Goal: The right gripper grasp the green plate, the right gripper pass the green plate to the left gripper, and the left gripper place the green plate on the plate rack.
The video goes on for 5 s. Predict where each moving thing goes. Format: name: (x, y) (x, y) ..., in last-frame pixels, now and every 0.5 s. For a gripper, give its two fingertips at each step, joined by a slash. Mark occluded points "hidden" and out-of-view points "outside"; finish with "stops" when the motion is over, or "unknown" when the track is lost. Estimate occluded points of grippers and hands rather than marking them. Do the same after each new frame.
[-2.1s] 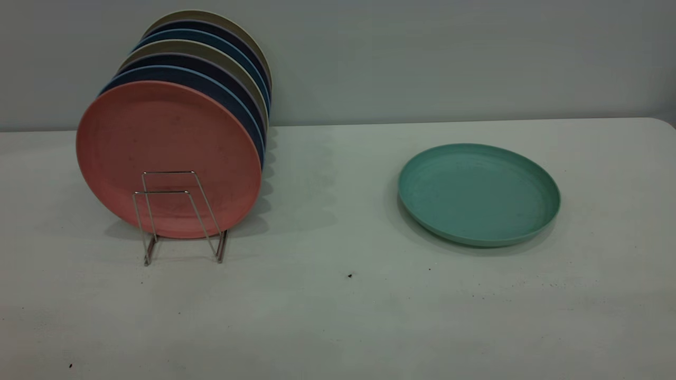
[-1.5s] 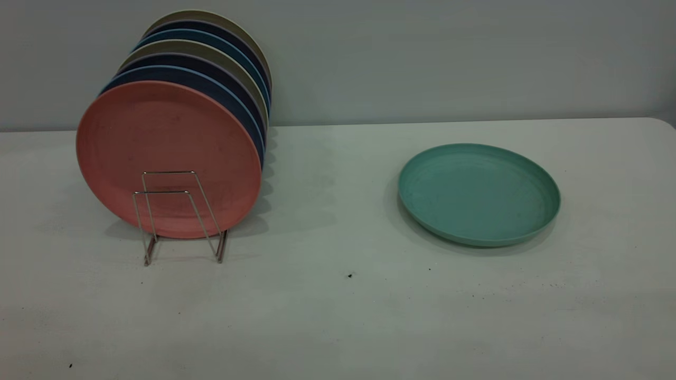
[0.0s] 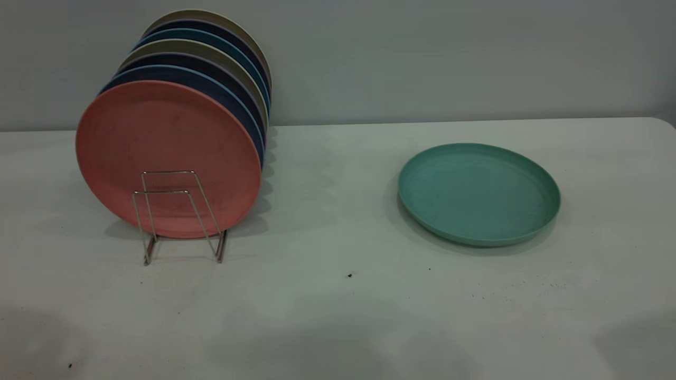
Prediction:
green plate: (480, 194) (480, 194) (480, 194) (480, 194) (480, 194) (439, 190) (398, 170) (378, 170) (370, 177) (372, 187) (337, 148)
robot's left gripper: outside (25, 67)/(74, 61) (205, 124)/(246, 121) (253, 137)/(295, 139) (253, 137)/(295, 138) (263, 143)/(306, 138) (266, 156)/(309, 145) (292, 165)/(333, 150) (313, 158)/(320, 155) (318, 165)/(326, 163) (311, 148)/(318, 148)
robot's right gripper: outside (583, 142)/(624, 156) (557, 175)/(590, 193) (542, 195)/(570, 215) (535, 206)/(550, 220) (514, 206)/(515, 207) (463, 192)/(463, 192) (439, 193)/(439, 193) (439, 193)/(439, 194) (432, 178)/(439, 191) (483, 62)/(493, 90)

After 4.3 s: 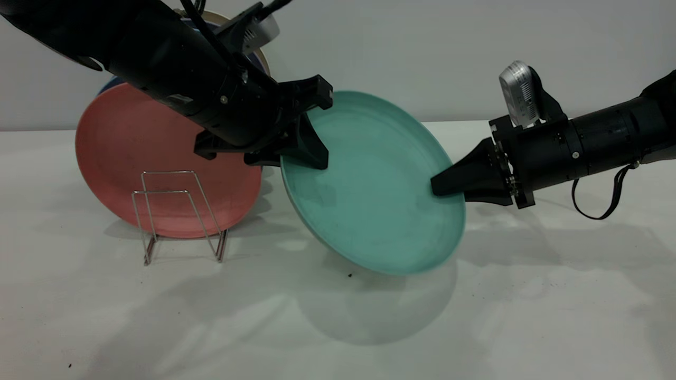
green plate: (373, 183) (367, 190) (282, 82) (188, 77) (101, 72) (105, 82) (114, 103) (118, 119) (131, 118) (147, 153) (161, 172)
robot's left gripper: (317, 161)/(324, 158) (318, 166)/(325, 164) (240, 30)/(246, 31) outside outside/(81, 7) (97, 13)/(96, 21) (107, 31)/(105, 40) (117, 55)/(115, 63) (127, 53)/(126, 63) (129, 42)/(125, 72) (131, 45)/(127, 78)
robot's right gripper: (437, 189)/(439, 193) (448, 131)/(460, 158) outside outside outside outside outside outside stops

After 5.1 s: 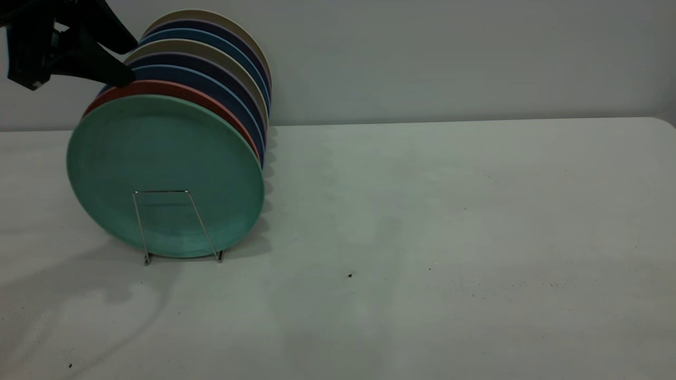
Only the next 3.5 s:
robot's left gripper: (131, 46)/(128, 78) outside/(109, 15) outside outside outside outside outside outside

